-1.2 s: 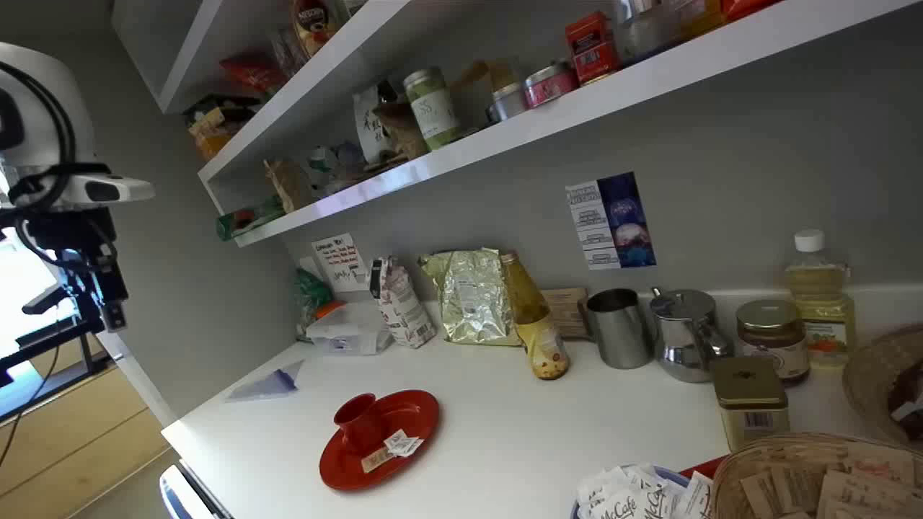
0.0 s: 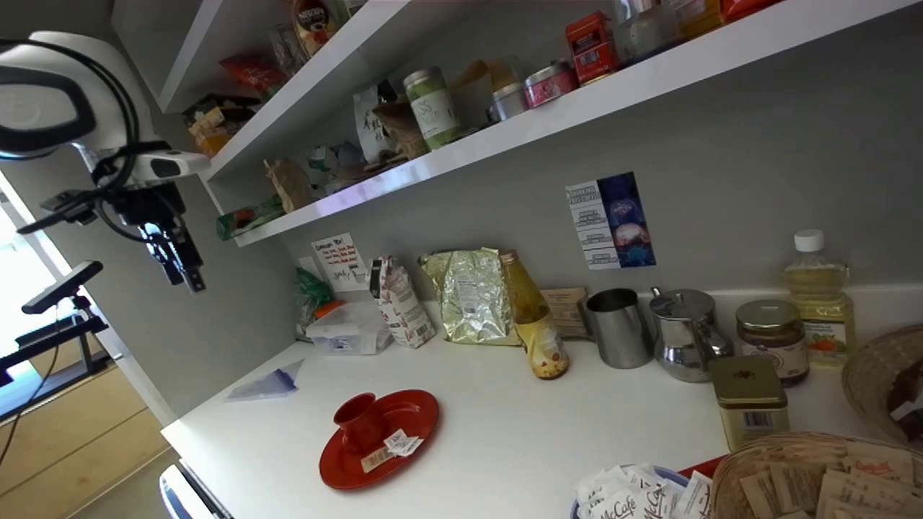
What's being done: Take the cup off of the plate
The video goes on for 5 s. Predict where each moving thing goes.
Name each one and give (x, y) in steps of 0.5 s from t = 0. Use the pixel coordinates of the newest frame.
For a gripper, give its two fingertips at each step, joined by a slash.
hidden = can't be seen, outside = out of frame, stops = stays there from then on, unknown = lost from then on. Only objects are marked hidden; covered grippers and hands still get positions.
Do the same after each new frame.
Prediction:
gripper: (201, 294)/(182, 286) (234, 371)/(218, 360) (244, 374)/(229, 362) (274, 361)/(263, 348) (285, 395)/(276, 380) (306, 391)/(301, 376) (331, 389)/(328, 372) (338, 409)/(338, 391) (341, 424)/(343, 405) (347, 428)/(349, 408) (359, 434)/(361, 413)

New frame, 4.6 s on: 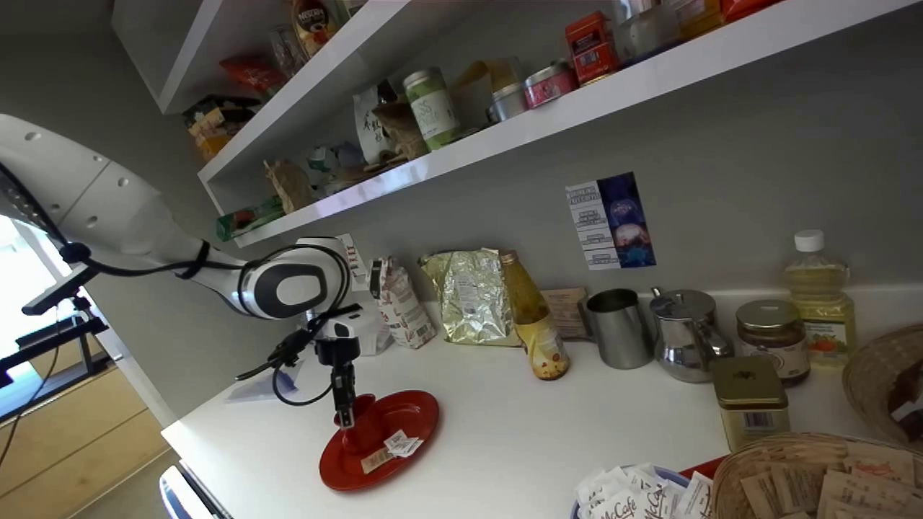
red mug: (361, 424) (361, 424) (361, 424) (366, 420) (369, 410) (344, 393) (301, 373) (281, 370) (286, 388) (291, 405) (287, 421)
gripper: (350, 429)/(353, 409) (360, 435)/(362, 415) (366, 441)/(368, 422) (369, 435)/(369, 428) (371, 427)/(371, 425) (349, 383)/(349, 381) (296, 355)/(295, 354) (278, 380)/(278, 379) (283, 393)/(282, 393) (295, 409)/(294, 408) (291, 426)/(290, 425)

